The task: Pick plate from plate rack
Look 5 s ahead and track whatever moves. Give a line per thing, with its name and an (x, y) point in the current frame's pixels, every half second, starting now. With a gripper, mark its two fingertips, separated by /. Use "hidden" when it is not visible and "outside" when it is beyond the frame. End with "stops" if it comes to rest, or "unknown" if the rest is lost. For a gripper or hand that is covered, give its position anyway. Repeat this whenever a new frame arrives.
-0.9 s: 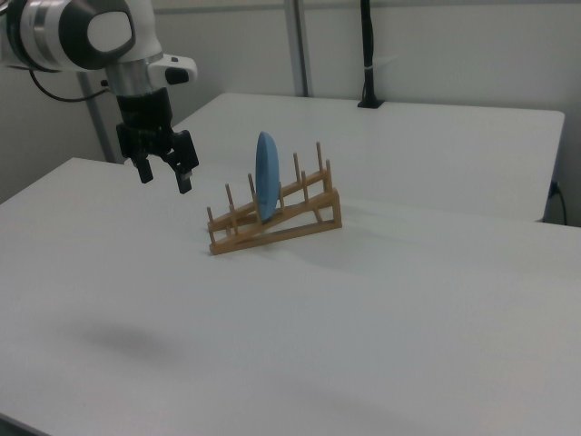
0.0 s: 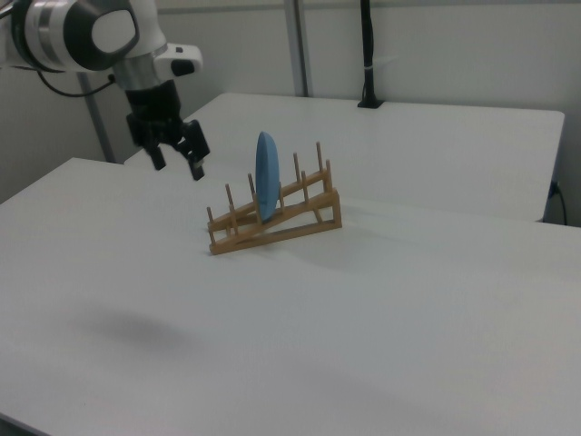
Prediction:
blue plate: (267, 176) (267, 176) (267, 176) (267, 176) (266, 155) (265, 134) (262, 117) (216, 176) (169, 234) (149, 284) (148, 312)
black robot gripper: (161, 168)/(199, 178) (195, 168)/(225, 175) (229, 167)/(251, 172) (262, 167)/(277, 169) (267, 150)/(279, 152) (272, 134)/(281, 135) (275, 121)/(281, 121) (242, 174)/(247, 174) (209, 227)/(214, 227) (195, 276)/(201, 276) (196, 302)/(202, 302)

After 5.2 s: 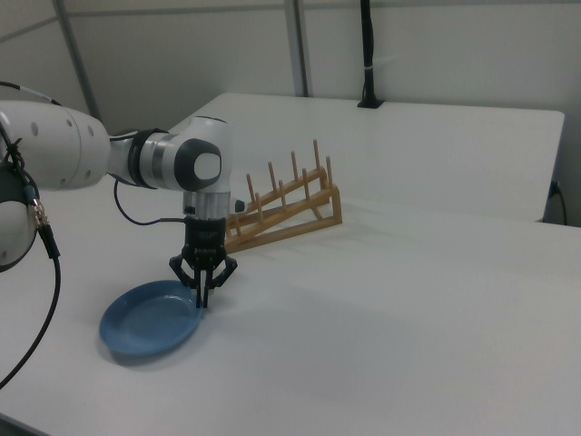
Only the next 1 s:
black robot gripper: (199, 307)/(205, 307) (184, 246)/(208, 247) (171, 190)/(211, 191)

